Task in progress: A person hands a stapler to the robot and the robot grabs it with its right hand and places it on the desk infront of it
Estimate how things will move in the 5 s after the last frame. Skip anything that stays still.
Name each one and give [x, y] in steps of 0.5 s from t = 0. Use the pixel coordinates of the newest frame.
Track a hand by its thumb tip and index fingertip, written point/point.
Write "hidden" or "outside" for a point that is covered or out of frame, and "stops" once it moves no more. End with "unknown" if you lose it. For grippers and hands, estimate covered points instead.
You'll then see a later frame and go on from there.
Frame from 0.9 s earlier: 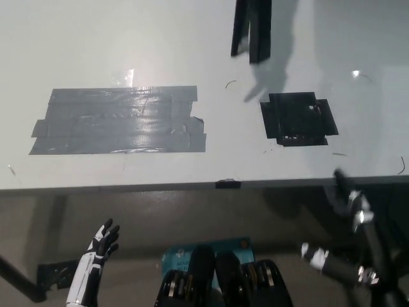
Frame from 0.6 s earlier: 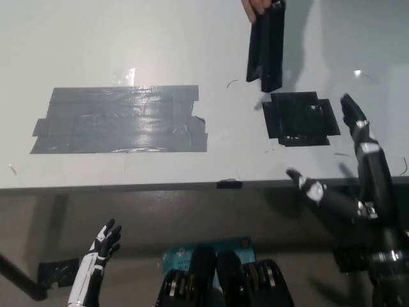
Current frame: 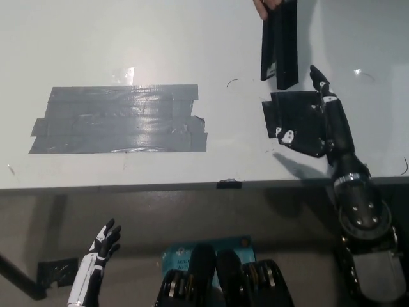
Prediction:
black stapler: [280, 39] [295, 56] [291, 54] [298, 62] [312, 49] [297, 55] [252, 116] [220, 137] [206, 139] stops
left robot hand: [120, 245]/[113, 220] [120, 242]/[114, 217] [120, 241]/[114, 216] [121, 238]/[116, 213] [124, 233]/[120, 208] [126, 233]/[122, 207] [131, 236]/[124, 208] [132, 228]/[127, 201] [133, 224]/[127, 197] [136, 225]/[128, 195] [136, 226]/[129, 196]
right robot hand: [278, 130]/[313, 66] [263, 95]/[312, 31] [252, 85]/[309, 33] [272, 83]/[316, 52] [288, 64]/[332, 40] [278, 77]/[308, 29] [250, 137]/[251, 92] [240, 142]/[221, 102] [238, 130]/[215, 100] [265, 119]/[260, 61] [321, 90]/[376, 24]
human hand: [297, 0]/[279, 4] [307, 8]/[291, 21] [305, 12]/[289, 25] [314, 30]/[295, 40] [307, 9]/[286, 19] outside outside outside outside outside outside

